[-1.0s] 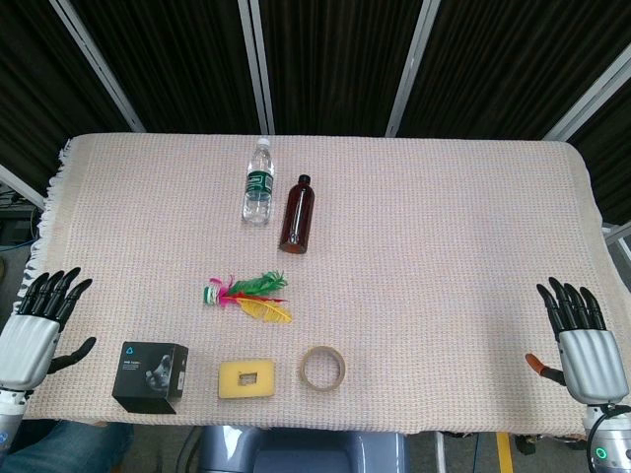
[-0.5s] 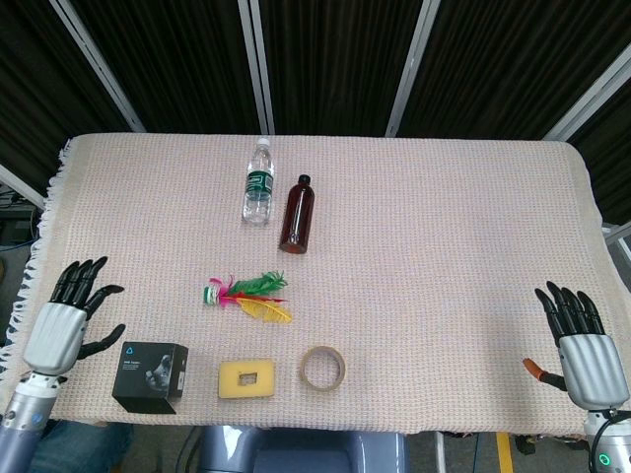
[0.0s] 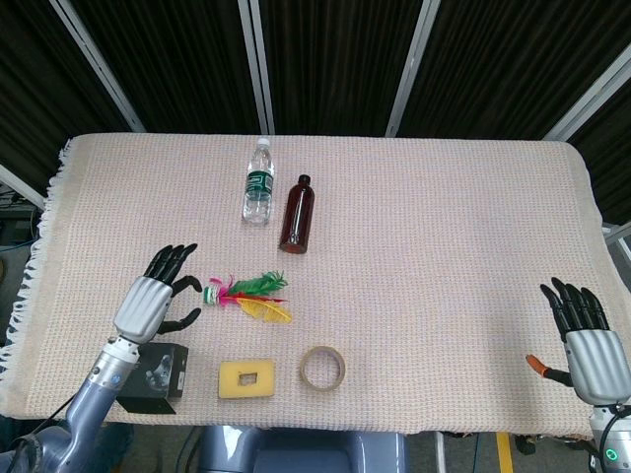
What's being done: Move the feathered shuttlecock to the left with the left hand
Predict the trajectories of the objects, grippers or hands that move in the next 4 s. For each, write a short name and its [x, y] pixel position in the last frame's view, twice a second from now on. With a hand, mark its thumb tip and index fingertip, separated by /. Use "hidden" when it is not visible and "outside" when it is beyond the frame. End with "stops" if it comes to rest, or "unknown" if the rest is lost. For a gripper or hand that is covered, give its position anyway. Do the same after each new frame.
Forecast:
colorful feathered shuttlecock: [246, 296] [246, 296] [246, 296] [246, 296] [246, 296] [221, 292] [170, 314] [146, 329] [135, 325]
left robot hand: [199, 309]/[200, 290] [246, 300]/[249, 279] [263, 306]/[269, 285] [270, 308]/[276, 289] [272, 301]/[274, 295] [225, 296]/[227, 290] [158, 317]/[159, 311] [134, 353]/[145, 318] [114, 357]/[111, 295]
right robot hand: [527, 357]/[541, 286] [534, 355]/[552, 283] [539, 353]/[559, 281] [540, 354]/[561, 281] [542, 356]/[563, 282] [540, 358]/[559, 285] [532, 362]/[548, 288] stops

